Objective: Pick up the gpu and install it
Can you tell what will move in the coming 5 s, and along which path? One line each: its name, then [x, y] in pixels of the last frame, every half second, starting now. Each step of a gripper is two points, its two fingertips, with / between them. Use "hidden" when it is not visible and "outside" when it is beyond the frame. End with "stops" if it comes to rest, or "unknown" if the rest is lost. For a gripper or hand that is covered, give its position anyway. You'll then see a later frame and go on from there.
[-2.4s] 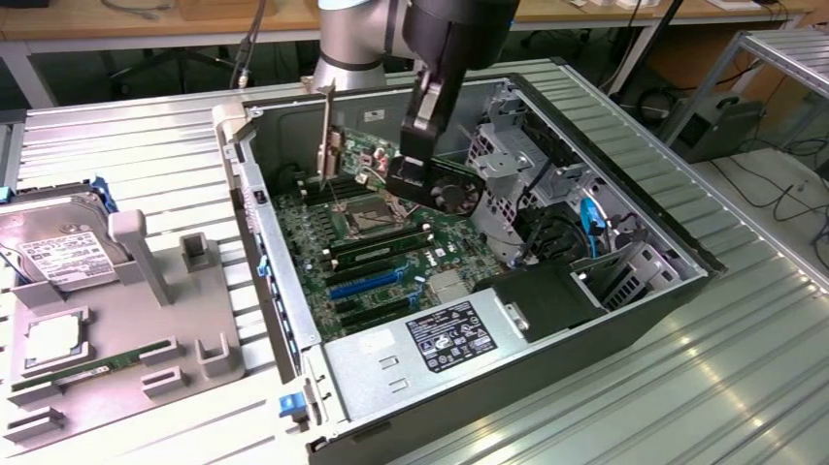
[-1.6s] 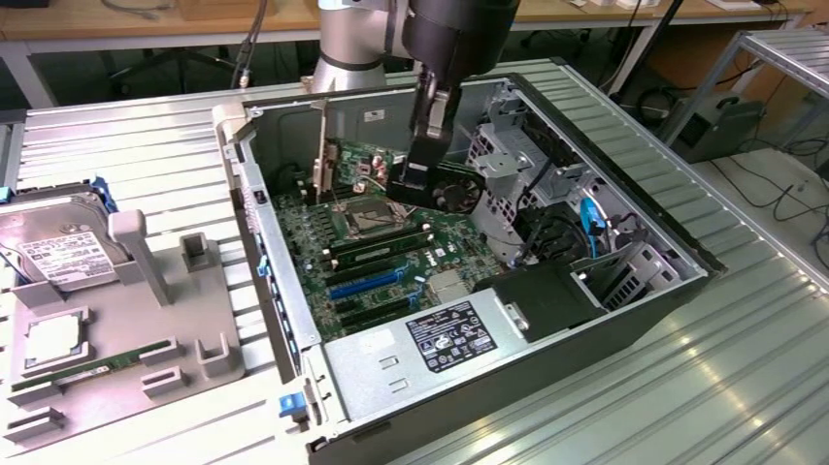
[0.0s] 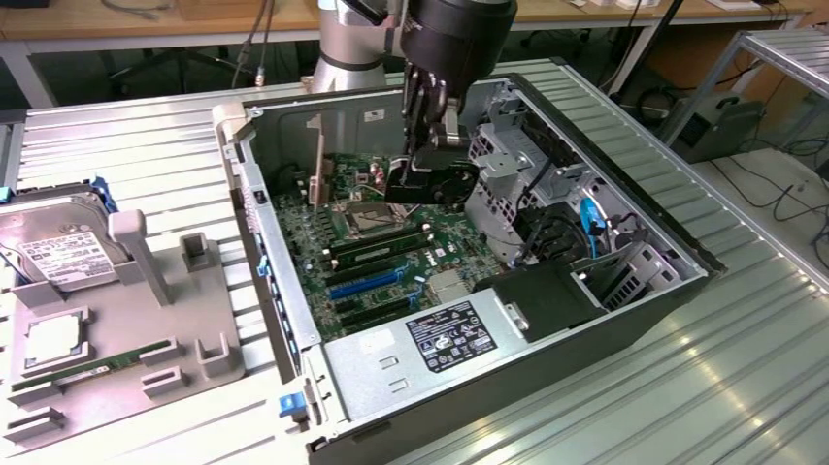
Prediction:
graphics card with black fan: [394, 181] [392, 188] [390, 195] [388, 202] [383, 209] [378, 216] [373, 224] [370, 230] [370, 236] [368, 242] [367, 248]
gripper: [409, 171]/[412, 183] [408, 175]/[412, 187] [407, 182]/[412, 194] [405, 190]/[411, 202] [402, 196]/[409, 208] [395, 203]/[401, 214] [383, 212]/[389, 224] [382, 219]/[388, 230] [382, 226]/[388, 237] [380, 232]/[386, 243] [375, 238]/[381, 249]

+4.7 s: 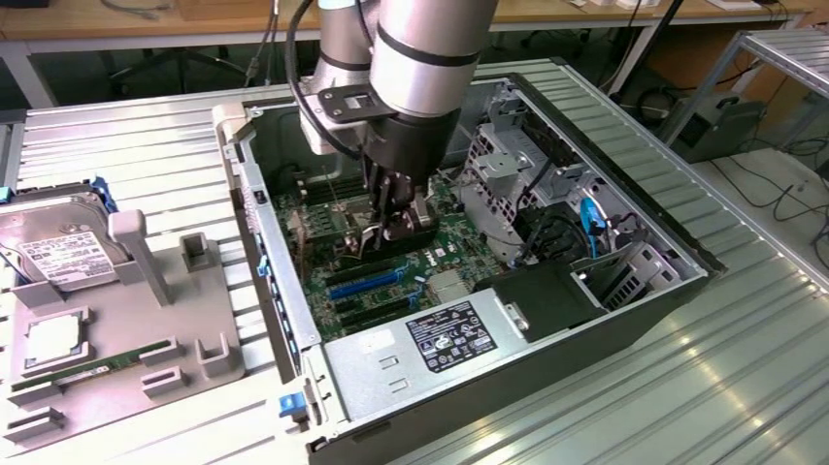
graphics card with black fan: [368, 244] [366, 251] [365, 256] [364, 261] [363, 265] stops
gripper: [378, 234]/[384, 246] [375, 240]/[381, 251] [374, 246]/[380, 257] [373, 251]/[379, 262] [372, 257]/[378, 268] [370, 261]/[376, 272] [368, 257]/[374, 268] [367, 260]/[372, 271] [366, 259]/[373, 274] [366, 253]/[374, 269] [369, 248]/[373, 256]

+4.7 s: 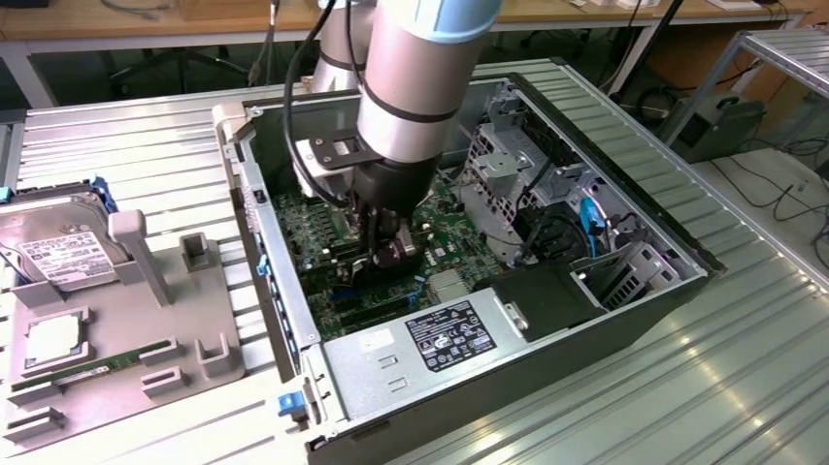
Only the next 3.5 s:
gripper: [367, 247]/[375, 264] [370, 251]/[371, 253] [366, 254]/[366, 254] [365, 257]/[365, 257] [364, 259]/[365, 260] [366, 249]/[366, 249] [367, 242]/[368, 242] [368, 242]/[368, 242]

